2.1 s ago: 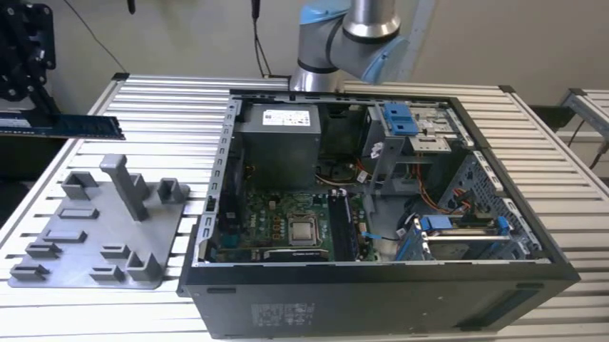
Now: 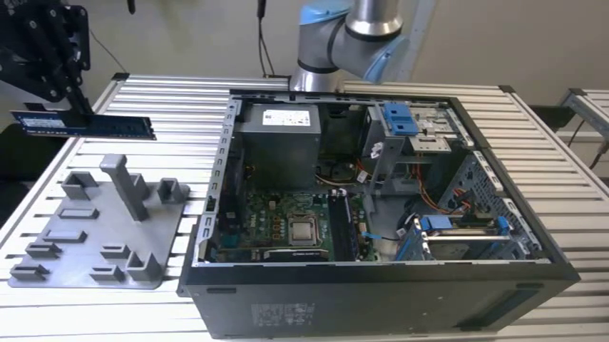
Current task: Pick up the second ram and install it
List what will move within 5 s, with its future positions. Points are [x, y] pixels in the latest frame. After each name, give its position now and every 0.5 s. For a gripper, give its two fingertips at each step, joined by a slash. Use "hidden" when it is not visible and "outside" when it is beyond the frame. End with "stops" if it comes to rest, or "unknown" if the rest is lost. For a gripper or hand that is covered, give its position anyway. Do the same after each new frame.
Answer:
blue RAM stick: [84, 125] [93, 125] [102, 125] [111, 125] [120, 126] [129, 126] [140, 126] [151, 126] [165, 126] [179, 126] [194, 127]
gripper: [81, 126]/[79, 128] [89, 126]/[88, 128] [99, 126]/[97, 128] [107, 126]/[106, 128] [116, 126]/[115, 128] [125, 126]/[123, 128] [134, 126]/[133, 128] [147, 126]/[145, 128] [162, 126]/[160, 128] [175, 125]/[174, 128] [190, 125]/[189, 128]

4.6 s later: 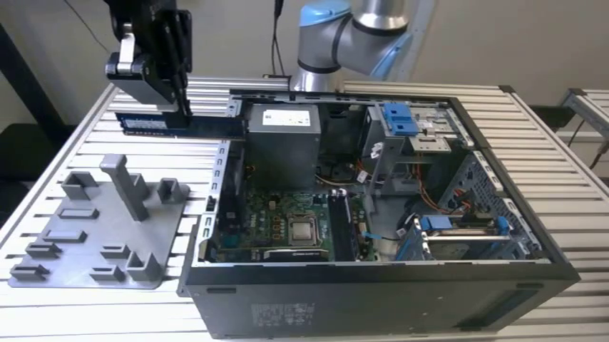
blue RAM stick: [182, 126] [197, 127] [213, 127] [227, 127] [242, 127] [257, 127] [272, 127] [286, 127] [302, 128] [317, 128] [332, 128]
gripper: [178, 125]/[177, 128] [193, 125]/[192, 128] [208, 125]/[207, 128] [223, 125]/[222, 128] [237, 125]/[236, 127] [251, 125]/[250, 127] [266, 125]/[266, 127] [283, 125]/[282, 127] [298, 125]/[298, 127] [313, 125]/[313, 127] [327, 125]/[327, 127]

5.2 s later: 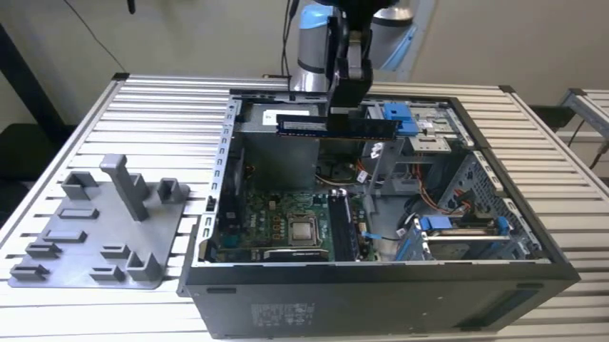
blue RAM stick: [338, 128] [352, 128] [365, 128] [378, 128] [380, 125] [382, 123] [385, 120] [386, 116] [381, 109] [377, 101] [374, 94]
gripper: [333, 125]/[333, 127] [346, 125]/[347, 127] [359, 125]/[360, 127] [372, 125]/[372, 127] [384, 125]/[384, 127] [387, 125]/[388, 127] [386, 122]/[387, 124] [383, 114]/[383, 116] [378, 106]/[379, 108] [374, 97]/[374, 99] [371, 91]/[371, 93]

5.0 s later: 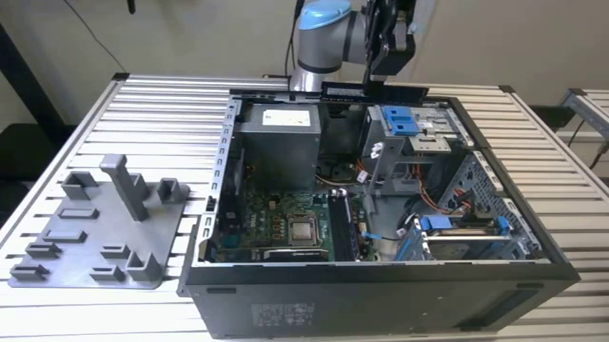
gripper: [371, 91]/[371, 93] [367, 84]/[367, 86] stops

